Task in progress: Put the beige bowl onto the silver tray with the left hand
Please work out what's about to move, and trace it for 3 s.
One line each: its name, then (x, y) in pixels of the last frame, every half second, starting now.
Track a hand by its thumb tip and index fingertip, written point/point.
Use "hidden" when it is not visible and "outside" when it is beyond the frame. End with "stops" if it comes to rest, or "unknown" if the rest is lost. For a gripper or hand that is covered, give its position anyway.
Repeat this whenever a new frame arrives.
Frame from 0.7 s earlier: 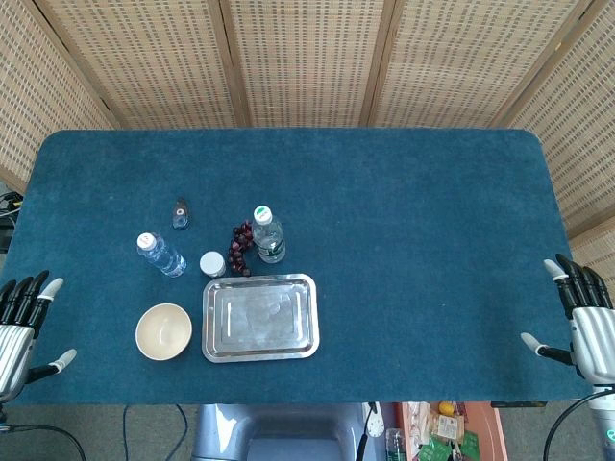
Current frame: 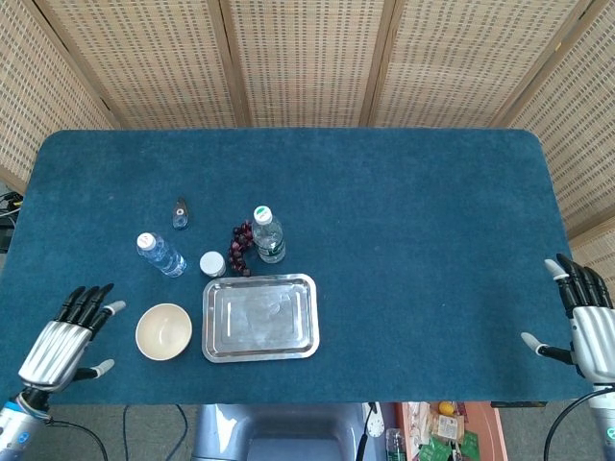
beige bowl: (163, 331) (163, 331) (167, 328) (174, 315) (205, 310) (251, 314) (249, 318)
left robot hand: (112, 362)/(124, 303) (146, 371)/(159, 343) (155, 357)/(161, 340) (159, 342)/(163, 328) (188, 336)/(193, 322) (234, 336)/(240, 323) (200, 333)/(218, 270)

